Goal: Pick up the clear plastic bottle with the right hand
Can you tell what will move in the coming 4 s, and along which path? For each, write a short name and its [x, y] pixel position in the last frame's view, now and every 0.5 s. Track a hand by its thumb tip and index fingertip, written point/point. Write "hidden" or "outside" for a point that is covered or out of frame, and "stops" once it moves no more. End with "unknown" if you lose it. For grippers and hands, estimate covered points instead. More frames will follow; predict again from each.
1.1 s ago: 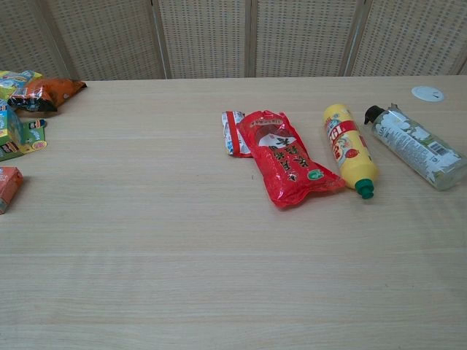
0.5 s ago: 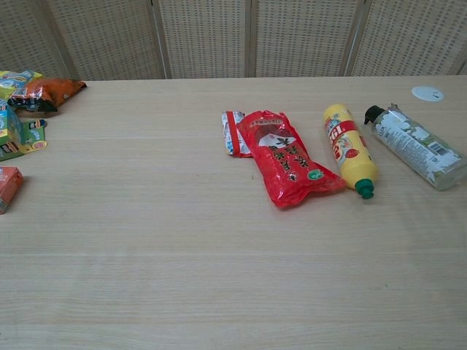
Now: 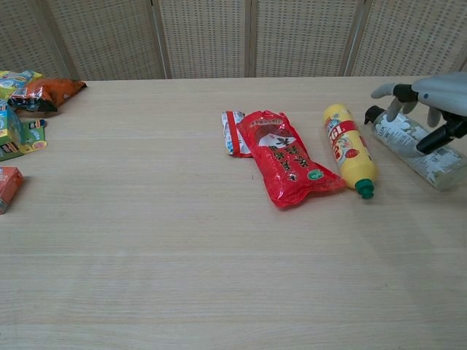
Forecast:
clear plastic bottle: [418, 147] [418, 147] [418, 147] [418, 147] [406, 145] [385, 133] [378, 101] [381, 52] [387, 9]
right robot hand: [392, 148]/[372, 96] [412, 141]/[406, 86] [421, 153]/[423, 101] [408, 161]/[418, 116] [389, 164]/[397, 118] [374, 155]/[377, 109] [366, 125]/[371, 75] [363, 96]/[370, 39] outside

